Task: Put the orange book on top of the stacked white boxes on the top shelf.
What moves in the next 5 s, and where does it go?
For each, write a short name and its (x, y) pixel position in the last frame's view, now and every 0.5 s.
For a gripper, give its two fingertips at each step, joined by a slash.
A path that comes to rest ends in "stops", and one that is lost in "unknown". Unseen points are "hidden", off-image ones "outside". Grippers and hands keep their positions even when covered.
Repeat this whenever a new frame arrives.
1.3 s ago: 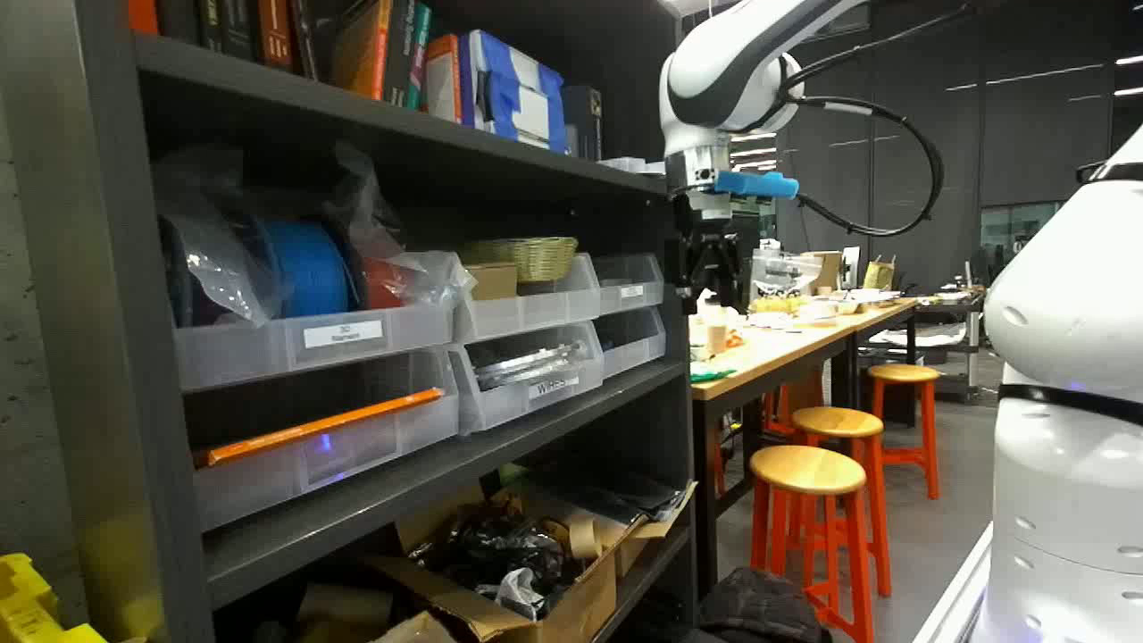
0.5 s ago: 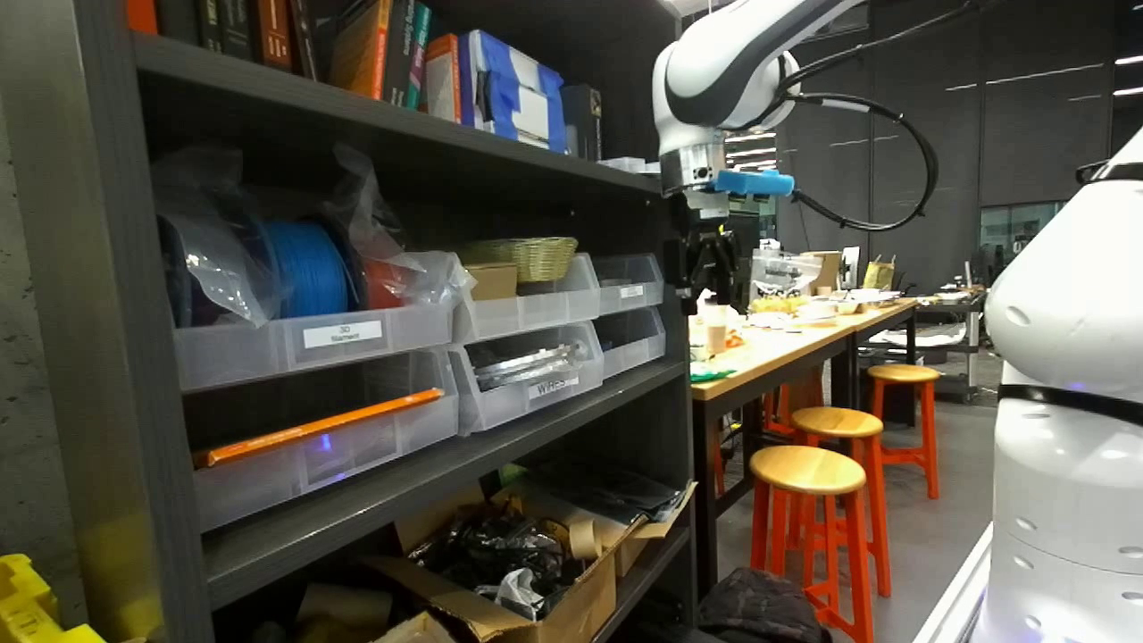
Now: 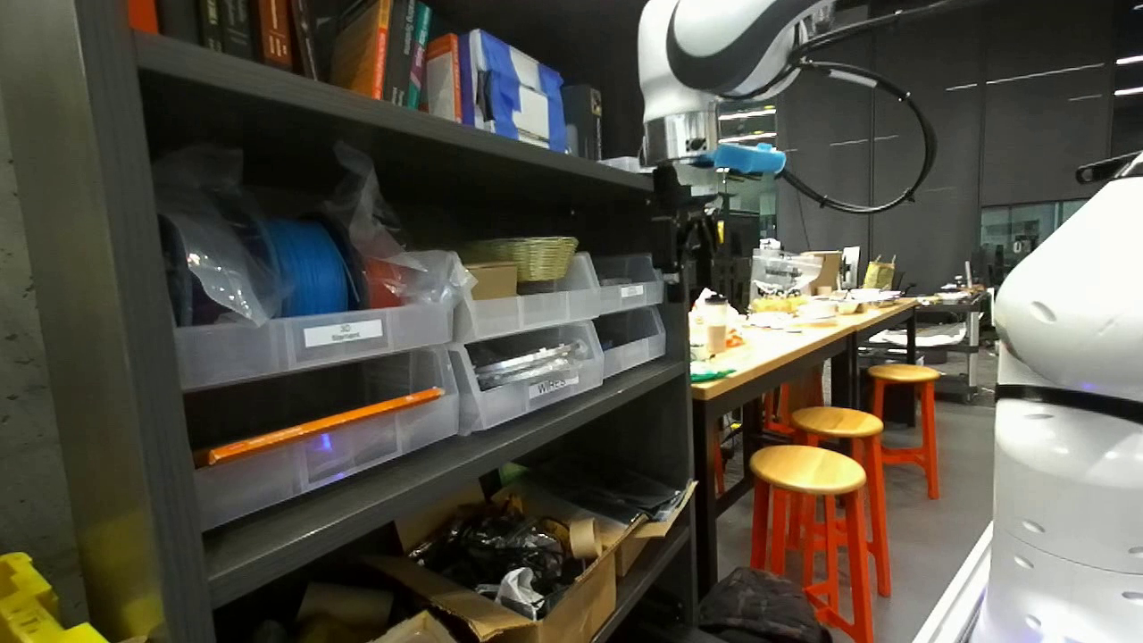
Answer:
gripper: (704, 290)/(677, 304) (659, 251)/(629, 254) (620, 224)/(588, 212) (607, 215)/(575, 202) (533, 117)/(502, 87) (477, 6)/outside (440, 0)/outside outside outside outside (402, 21)/outside

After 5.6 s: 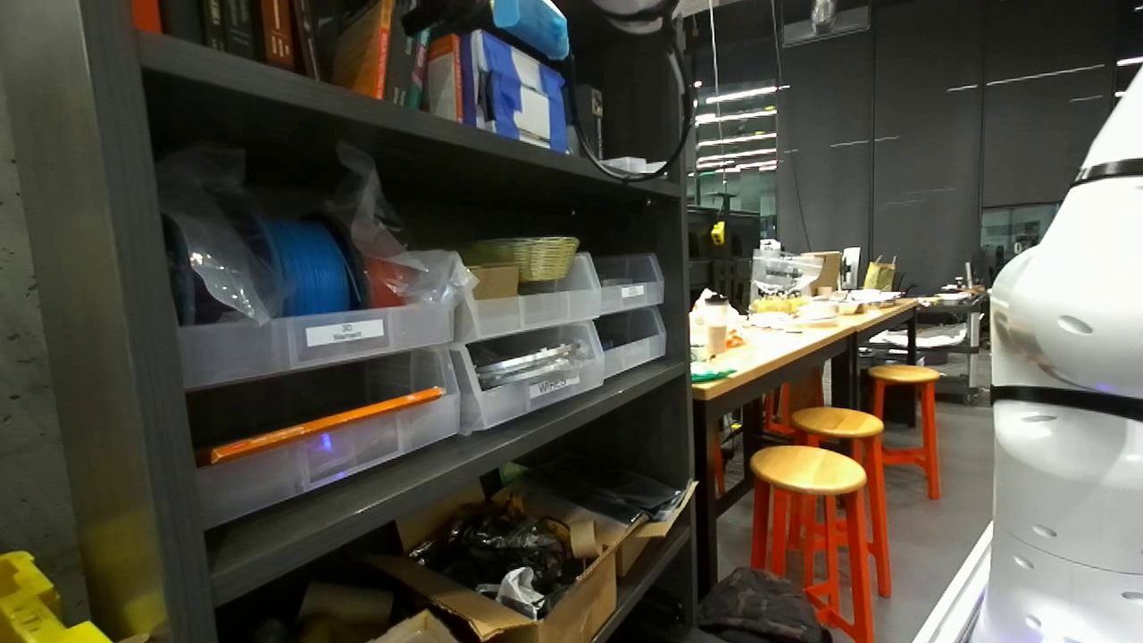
orange book: (363, 45) (363, 45) (363, 45) (362, 45) (361, 45) (356, 42) (346, 37) (343, 34) (336, 29) (343, 24) (351, 20)
gripper: (403, 29)/(347, 4) (411, 40)/(363, 27) (414, 49)/(373, 43) (378, 40)/(336, 32) (396, 56)/(353, 46) (386, 68)/(349, 55) (363, 61)/(354, 57) (361, 59)/(354, 56) (343, 29)/(336, 26) (353, 10)/(347, 7) outside

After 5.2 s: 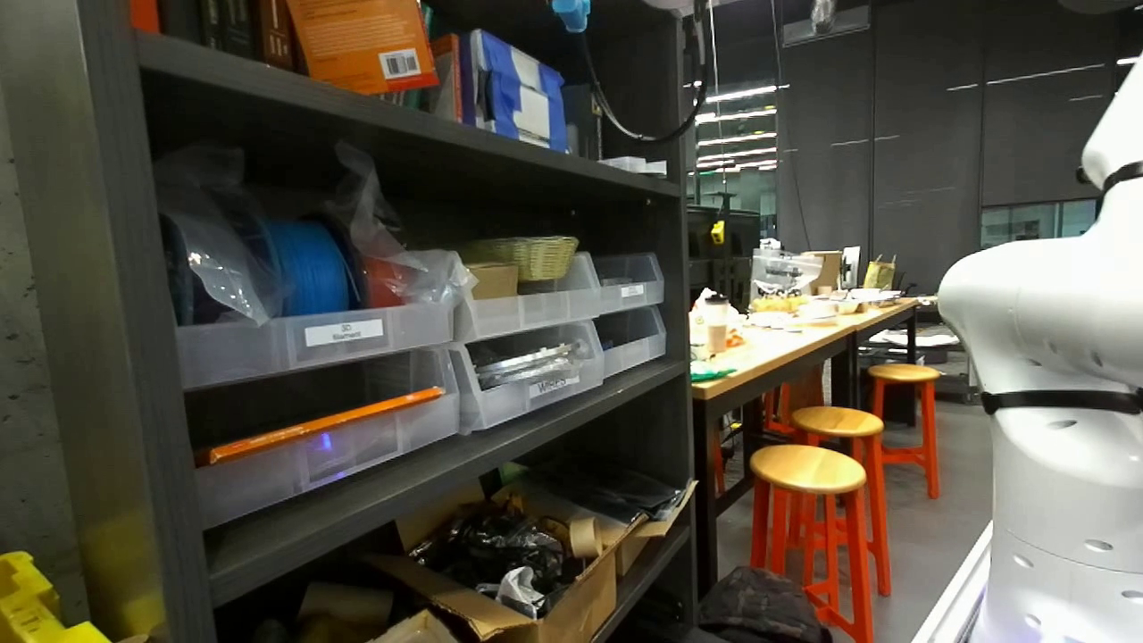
orange book: (354, 18) (429, 23) (483, 17) (505, 10) (533, 5) (553, 2) (564, 0) (556, 2) (541, 7) (540, 9) (532, 12)

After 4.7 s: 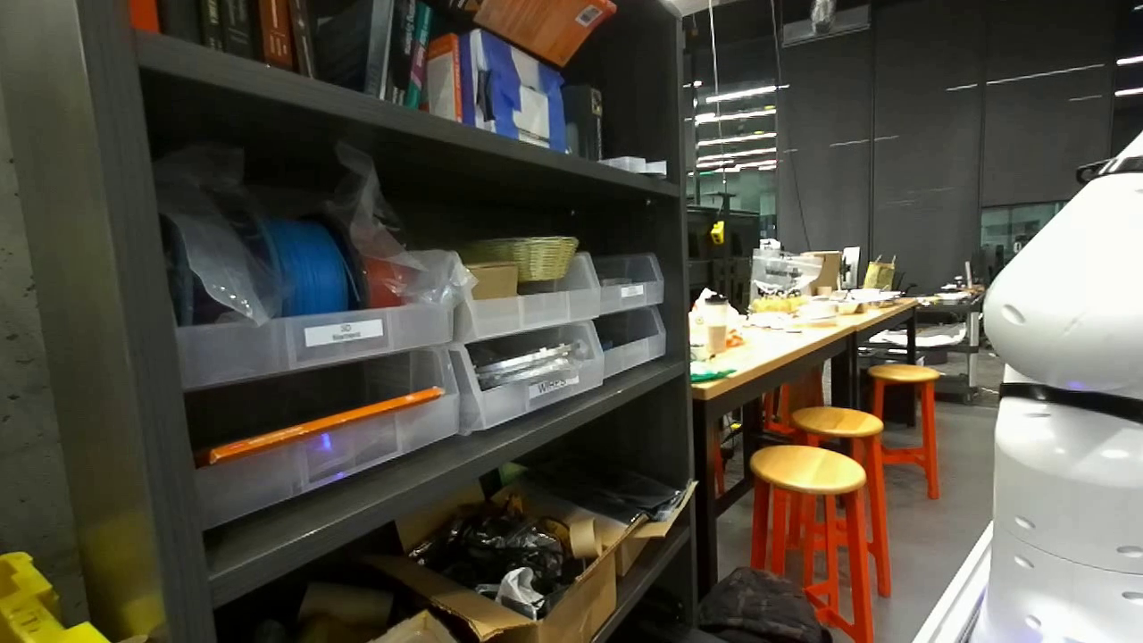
orange book: (538, 9) (528, 14) (518, 16) (506, 22) (497, 29) (496, 33) stops
gripper: outside outside outside outside/(518, 7) (507, 31)/(506, 40) (508, 15)/(506, 45) outside/(505, 29) outside outside outside (526, 124)/(520, 111)

